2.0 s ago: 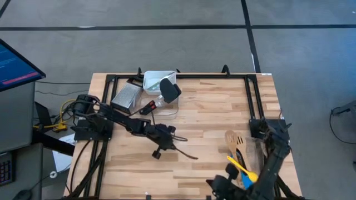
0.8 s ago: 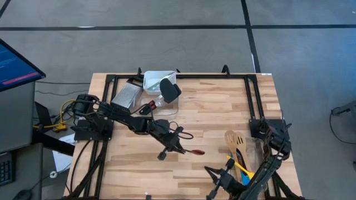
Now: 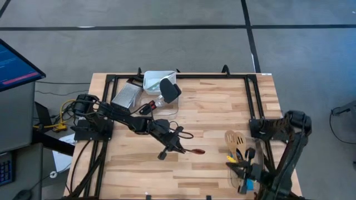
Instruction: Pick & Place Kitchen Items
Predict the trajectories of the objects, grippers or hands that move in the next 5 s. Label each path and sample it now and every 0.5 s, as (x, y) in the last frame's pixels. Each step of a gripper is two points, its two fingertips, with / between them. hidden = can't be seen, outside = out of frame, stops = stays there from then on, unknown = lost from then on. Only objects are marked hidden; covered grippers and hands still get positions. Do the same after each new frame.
dark brown wooden spoon: (187, 150) (190, 143) (190, 141) (190, 141) (190, 141) (190, 141) (191, 140) (191, 139) (190, 139) (188, 138) (186, 137)
robot's left gripper: (185, 153)/(185, 153) (187, 148)/(187, 148) (188, 146)/(188, 146) stops
robot's right gripper: (225, 163)/(225, 163) (221, 146)/(221, 146) (221, 142)/(221, 142) (225, 144)/(225, 144) (228, 167)/(228, 167) (227, 160)/(227, 160) (218, 141)/(218, 141) (214, 138)/(213, 134) (210, 139)/(209, 132) (193, 139)/(193, 133) (189, 141)/(189, 134)

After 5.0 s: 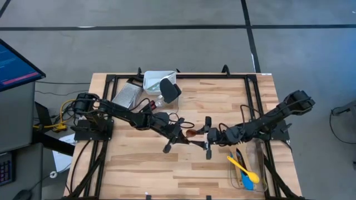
dark brown wooden spoon: (186, 137) (186, 137) (186, 135) (187, 134) (189, 133) (192, 132) (200, 131) (216, 131) (233, 131) (241, 142) (244, 152)
robot's left gripper: (189, 144)/(189, 144) (190, 143)/(190, 143) (191, 140)/(191, 140) (191, 138)/(191, 138) (191, 138)/(191, 138) (191, 138)/(191, 139) (190, 132)/(190, 135) (190, 124)/(190, 128) stops
robot's right gripper: (189, 141)/(189, 134) (189, 141)/(189, 131) (188, 139)/(188, 131) (188, 137)/(188, 131) (188, 132)/(188, 132) (188, 134)/(188, 133) (197, 132)/(197, 132) (215, 126)/(216, 125) (231, 127)/(231, 127) (238, 142)/(238, 141) (242, 151)/(243, 151)

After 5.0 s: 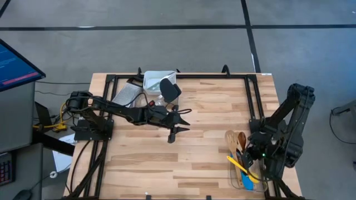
dark brown wooden spoon: (244, 152) (243, 157) (243, 160) (243, 163) stops
robot's left gripper: (190, 125)/(190, 129) (190, 125)/(190, 129) (190, 125)/(190, 129) (190, 125)/(190, 129) (188, 125)/(188, 128) (172, 127)/(172, 127) (146, 121)/(146, 121) (133, 116)/(133, 116) (133, 118)/(133, 118) (136, 121)/(136, 121) (138, 122)/(138, 122)
robot's right gripper: (242, 151)/(243, 151) (241, 159)/(241, 159) (240, 162)/(242, 160) (240, 158)/(243, 155) (230, 144)/(230, 144) (213, 137)/(213, 136) (208, 120)/(208, 120) (211, 115)/(211, 115) (214, 114)/(214, 114) (215, 116)/(215, 116) (215, 105)/(215, 105)

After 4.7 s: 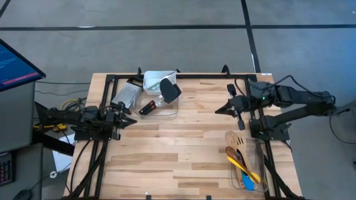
robot's right gripper: (215, 113)/(215, 113) (220, 104)/(220, 104) (239, 102)/(239, 102) (241, 102)/(241, 102) (228, 110)/(228, 110) (224, 113)/(224, 113) stops

